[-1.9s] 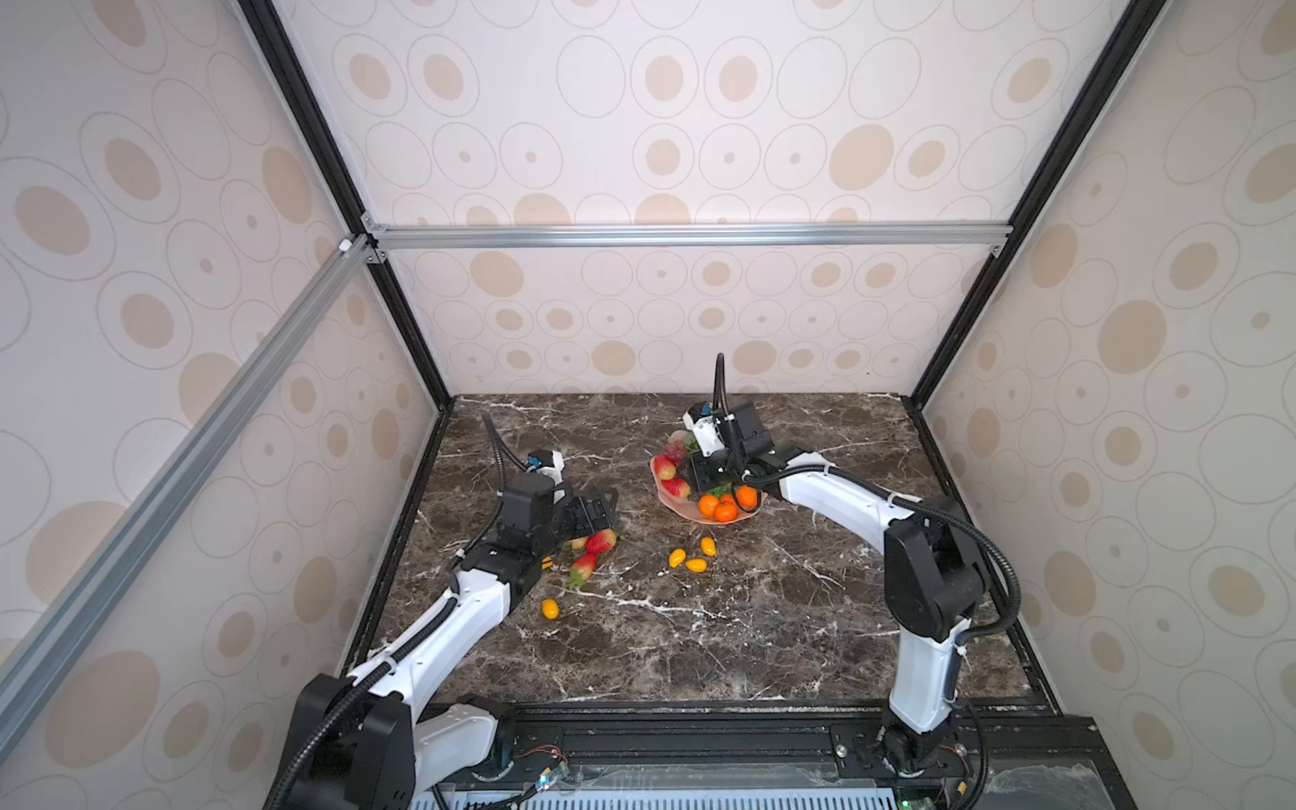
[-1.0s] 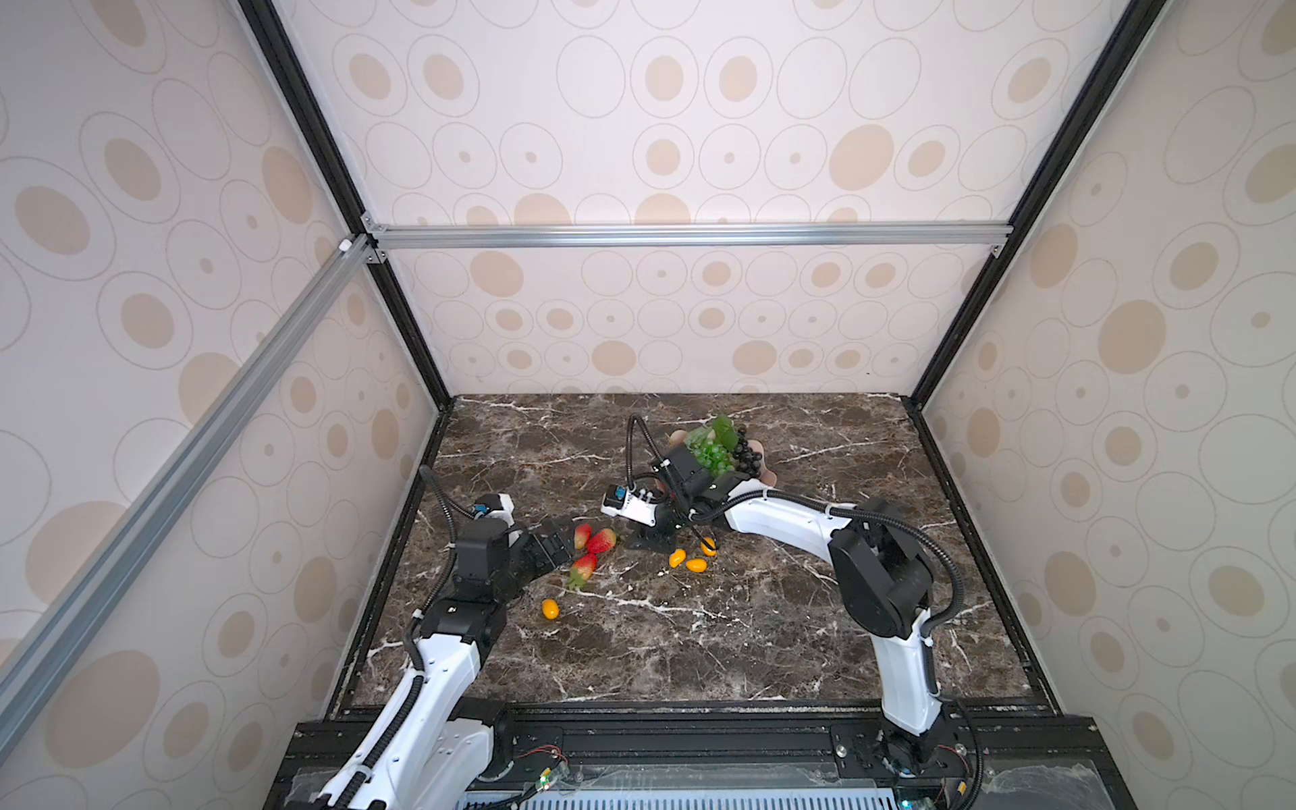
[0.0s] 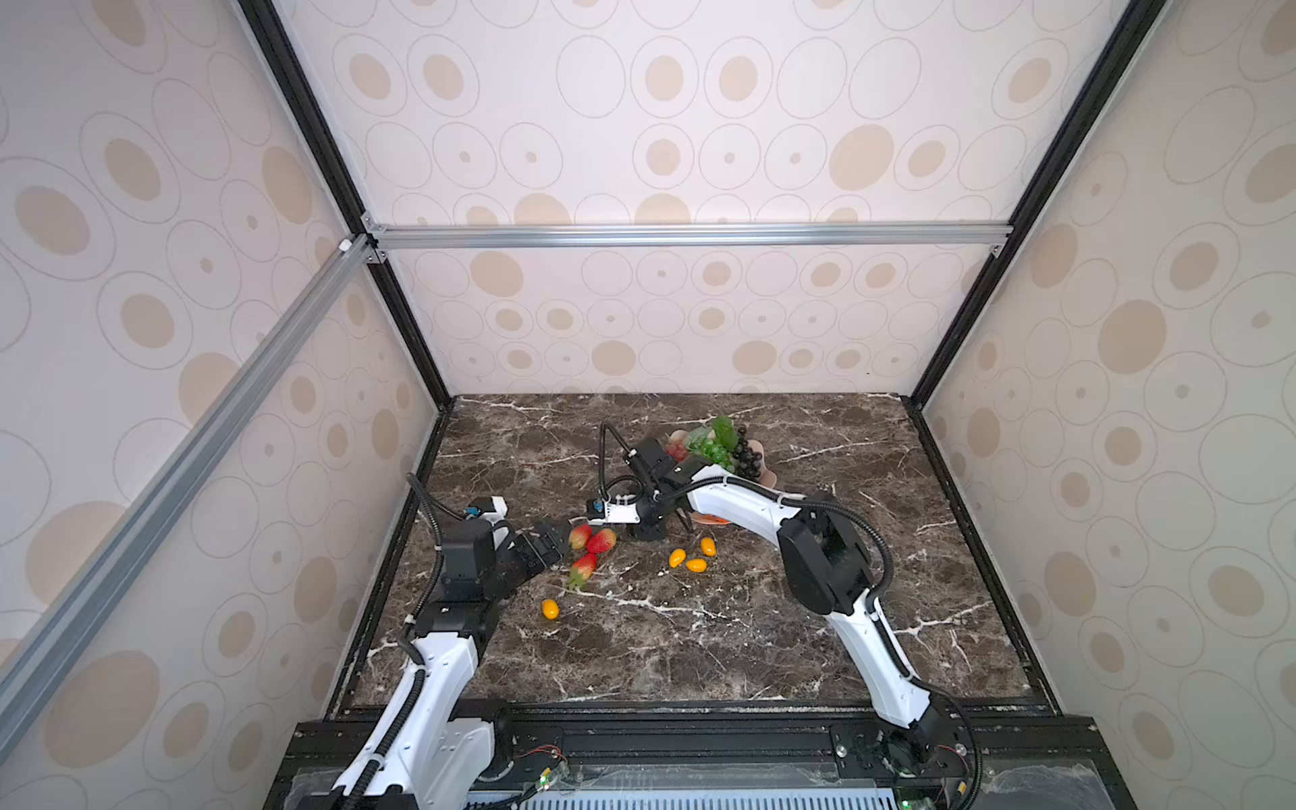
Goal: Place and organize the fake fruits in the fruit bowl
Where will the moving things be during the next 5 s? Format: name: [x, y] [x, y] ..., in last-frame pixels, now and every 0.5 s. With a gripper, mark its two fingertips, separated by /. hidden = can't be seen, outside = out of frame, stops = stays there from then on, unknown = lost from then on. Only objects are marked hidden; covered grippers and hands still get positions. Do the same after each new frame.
red-yellow fake peach: [599, 543] [599, 543] [600, 543] [603, 543] [613, 534] [628, 519] [649, 504] [679, 483] [690, 471] [698, 471] [687, 485]
robot's left gripper: [536, 550]/[567, 525] [536, 550]/[567, 525] [535, 549]/[566, 524] [536, 549]/[567, 524] [540, 545]/[571, 522] [546, 525]/[577, 505] [575, 517]/[607, 500] [607, 497]/[643, 484] [623, 488]/[660, 478] stops
robot's right gripper: [624, 540]/[622, 522] [620, 539]/[618, 525] [620, 537]/[620, 534] [621, 536]/[621, 536] [627, 523]/[627, 523] [643, 509]/[643, 509] [666, 499]/[666, 499] [697, 486]/[697, 486] [706, 476]/[706, 476] [710, 475]/[710, 475] [698, 490]/[698, 490]

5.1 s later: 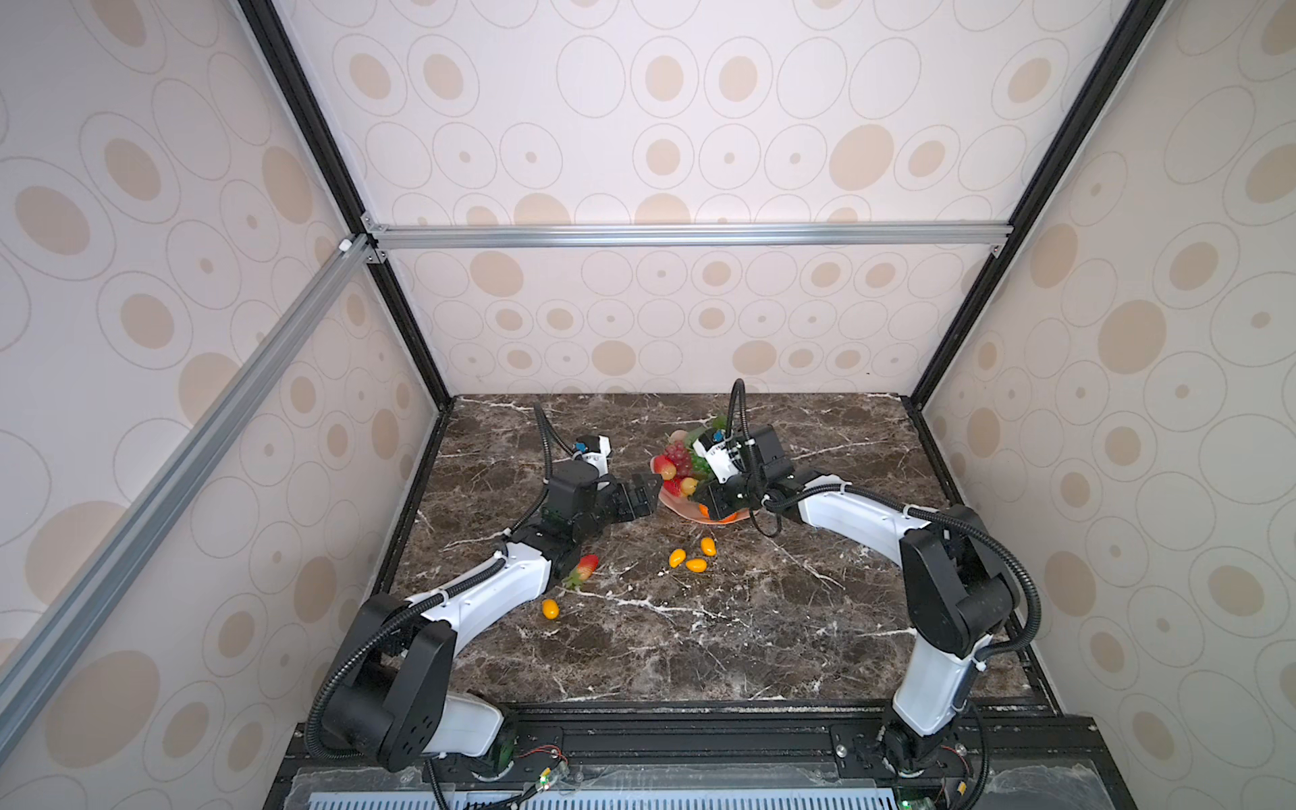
robot's left gripper: [623, 488]/[661, 477] [624, 489]/[662, 479] [624, 489]/[662, 479] [625, 489]/[662, 479] [628, 490]/[665, 482] [632, 488]/[670, 480] [633, 488]/[670, 480] [608, 497]/[651, 489] [554, 542]/[595, 528] [561, 574]/[600, 561] [573, 584]/[606, 575]
robot's right gripper: [696, 496]/[696, 496] [686, 515]/[686, 515] [694, 513]/[694, 513] [697, 508]/[697, 508] [692, 507]/[692, 507] [696, 502]/[697, 501] [704, 490]/[707, 488] [706, 497]/[714, 492] [650, 511]/[660, 503] [678, 507]/[693, 497] [691, 503]/[707, 493]

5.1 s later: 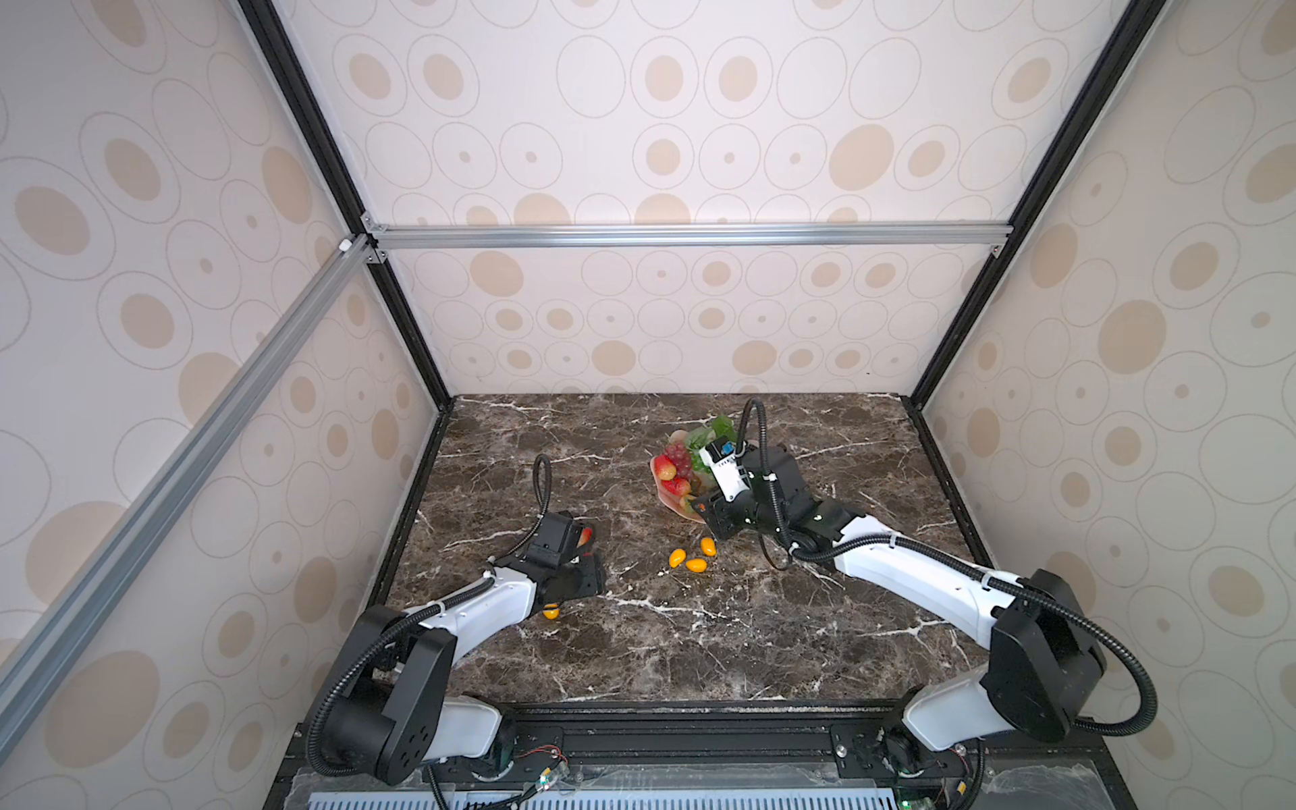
red fake strawberry: hidden hidden hidden hidden [589, 565] [589, 565] [589, 564] [595, 555] [638, 492] [667, 483] [692, 478]
robot's left gripper: [577, 584]/[607, 576] [592, 586]/[626, 578] [586, 567]/[625, 557] [546, 561]/[582, 542] [526, 564]/[559, 540] [524, 564]/[555, 540] [525, 565]/[556, 541] [526, 560]/[558, 536] [556, 543]/[587, 523] [605, 517]/[640, 503] [612, 518]/[647, 505]
robot's right gripper: [693, 502]/[709, 492] [694, 506]/[710, 496] [677, 530]/[691, 517] [623, 554]/[628, 536] [610, 558]/[611, 540] [605, 563]/[605, 550] [606, 562]/[606, 558] [611, 554]/[611, 554] [658, 493]/[658, 493] [700, 477]/[700, 477] [709, 481]/[709, 481]

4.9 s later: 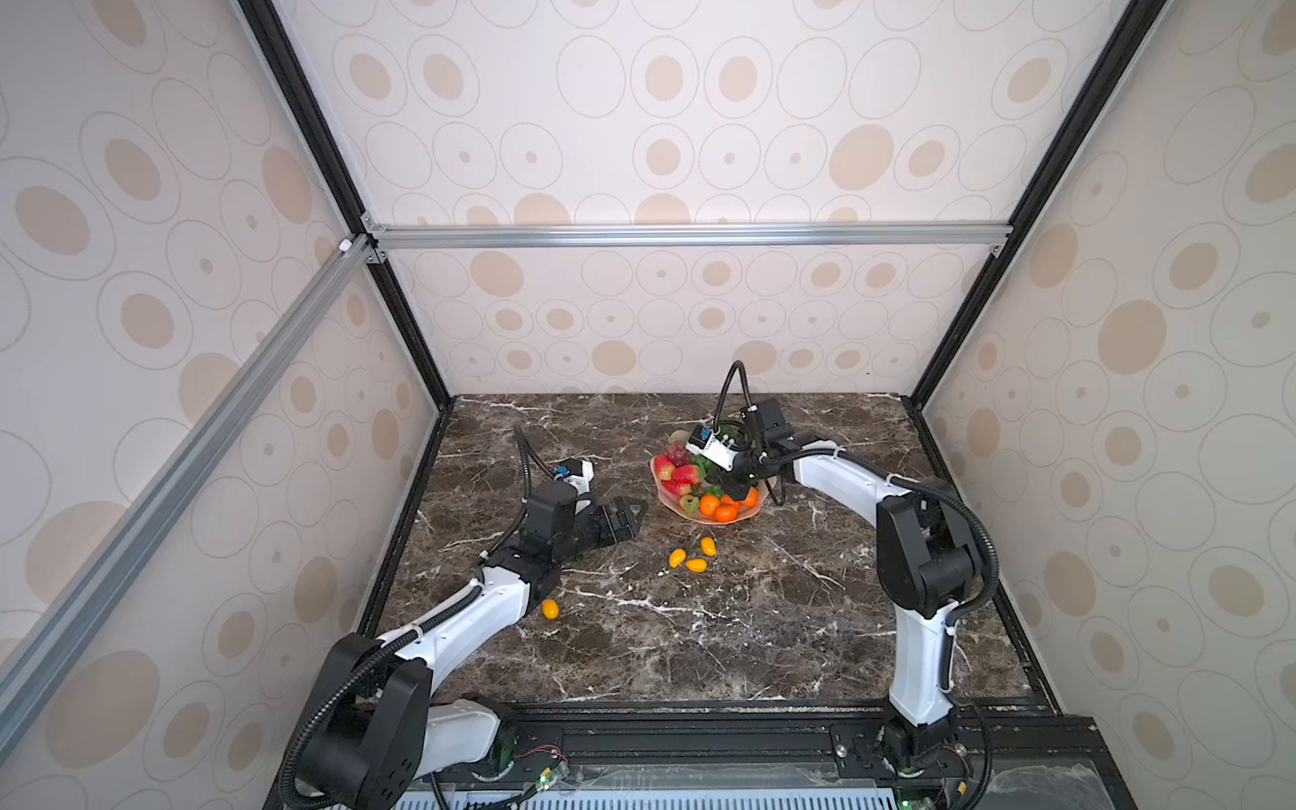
robot's left gripper: [612, 518]/[647, 505] [613, 518]/[648, 505] [606, 519]/[643, 505] [600, 520]/[639, 505] [599, 519]/[638, 505] [598, 519]/[636, 505] [531, 521]/[570, 498] [543, 544]/[575, 523] [568, 536]/[602, 518] [594, 541]/[628, 526] [572, 532]/[609, 515]
robot's right gripper: [708, 478]/[708, 478] [714, 488]/[716, 482] [717, 482]/[726, 466] [718, 468]/[728, 450] [707, 460]/[709, 456] [700, 461]/[701, 458] [642, 504]/[648, 490] [632, 516]/[648, 502] [659, 511]/[679, 497] [665, 509]/[684, 495] [636, 534]/[649, 515]

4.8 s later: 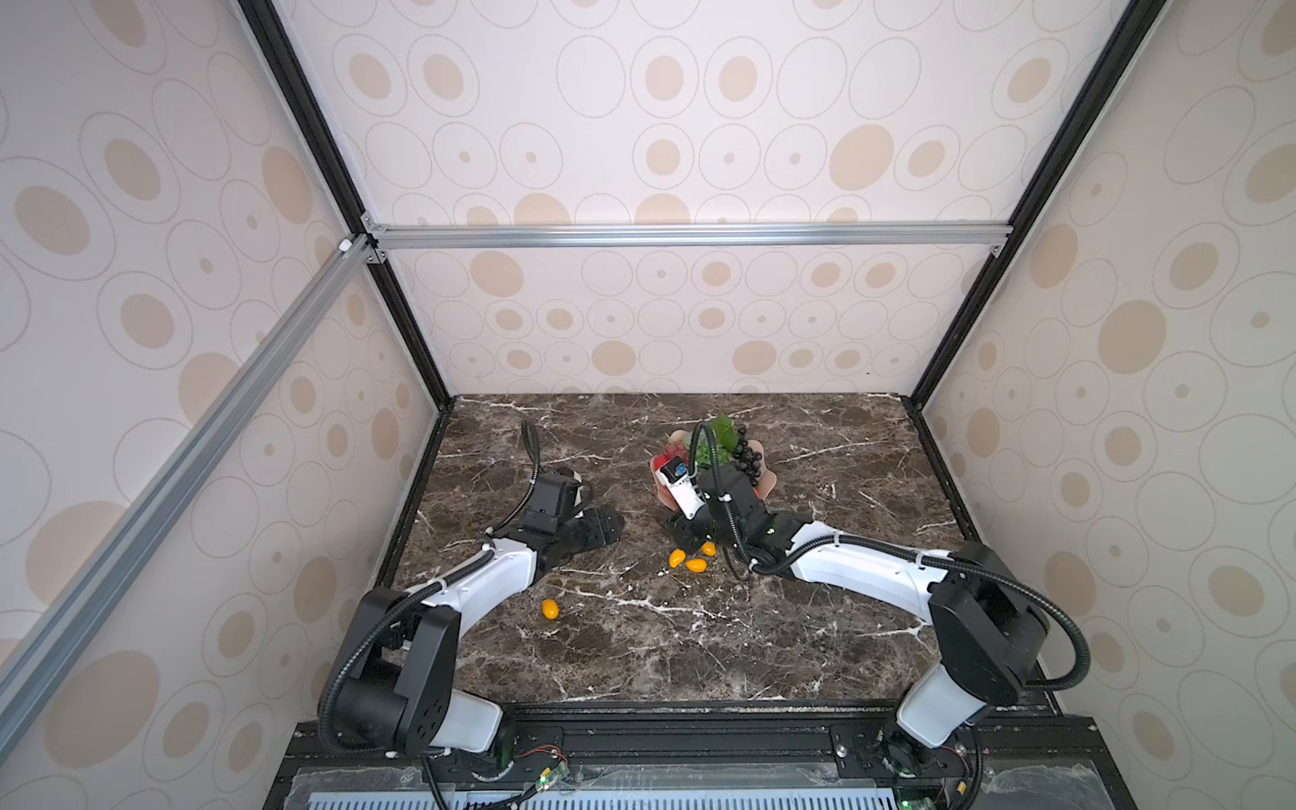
red-yellow fake peach: hidden hidden [585, 535] [585, 535] [584, 537] [589, 537] [627, 514] [666, 490] [682, 481] stops
robot's left gripper: [588, 535]/[624, 520] [532, 542]/[568, 519] [519, 545]/[553, 519] [516, 548]/[550, 522] [516, 550]/[550, 524] [516, 541]/[551, 516] [564, 531]/[601, 515] [596, 520]/[633, 508] [596, 520]/[634, 509] [597, 521]/[635, 510] [614, 526]/[655, 522]
robot's right gripper: [657, 519]/[674, 503] [615, 540]/[624, 516] [603, 542]/[611, 520] [598, 539]/[603, 526] [602, 536]/[603, 532] [609, 531]/[609, 531] [676, 471]/[676, 471] [701, 474]/[701, 474] [703, 476]/[707, 469] [710, 464]/[715, 455] [727, 460]/[740, 451]

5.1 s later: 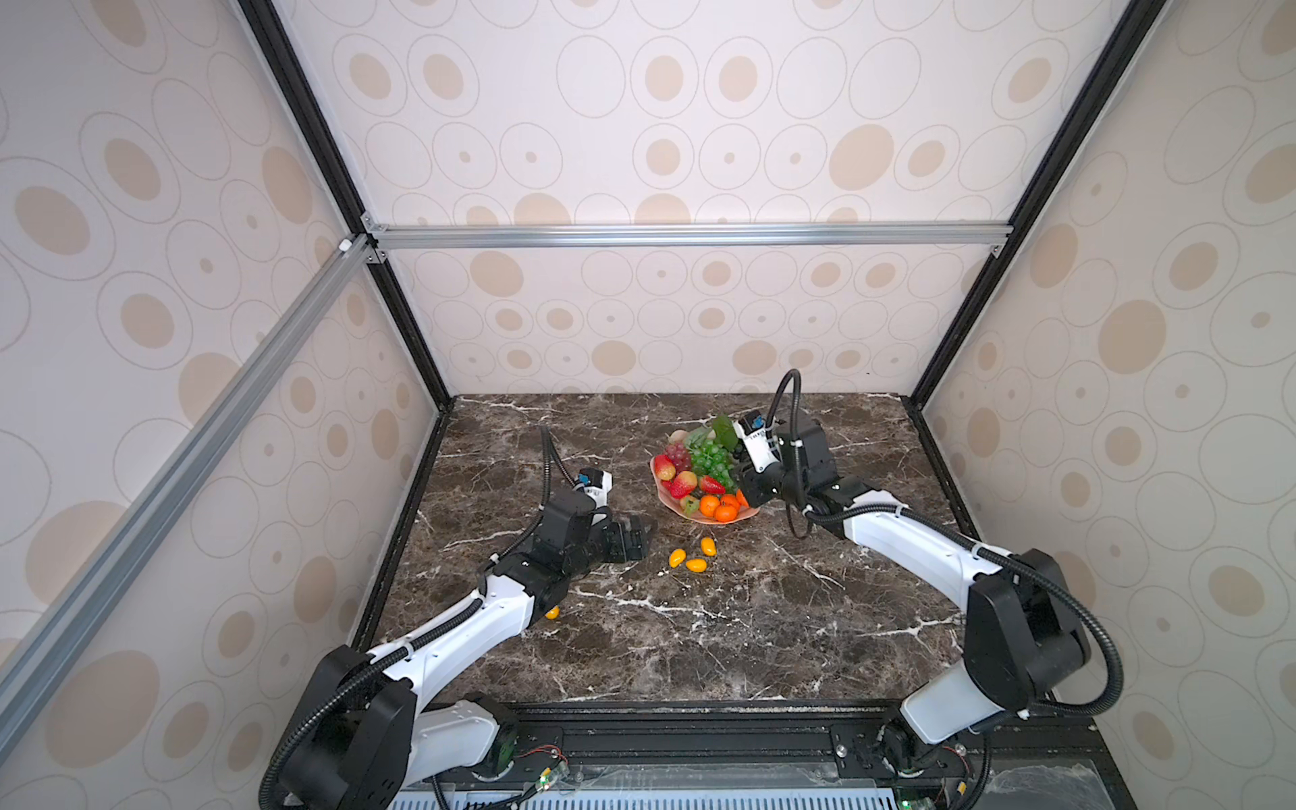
small orange kumquat: hidden hidden [541, 563] [541, 563] [541, 563] [541, 563] [541, 563] [549, 557] [578, 539] [663, 513] hidden
robot's left gripper: [616, 527]/[658, 524] [593, 551]/[636, 545] [497, 550]/[536, 521] [459, 559]/[494, 522] [453, 564]/[486, 525] [455, 563]/[488, 525] [457, 562]/[489, 524] [465, 553]/[496, 517] [487, 535]/[517, 506] [572, 528]/[604, 507] [629, 509]/[665, 494]
robot's right gripper: [730, 473]/[744, 465] [689, 543]/[704, 534] [590, 557]/[604, 544] [538, 558]/[553, 542] [529, 566]/[543, 550] [532, 573]/[542, 557] [534, 570]/[541, 559] [538, 569]/[544, 561] [572, 544]/[578, 536] [658, 519]/[665, 513] [738, 487]/[746, 484]

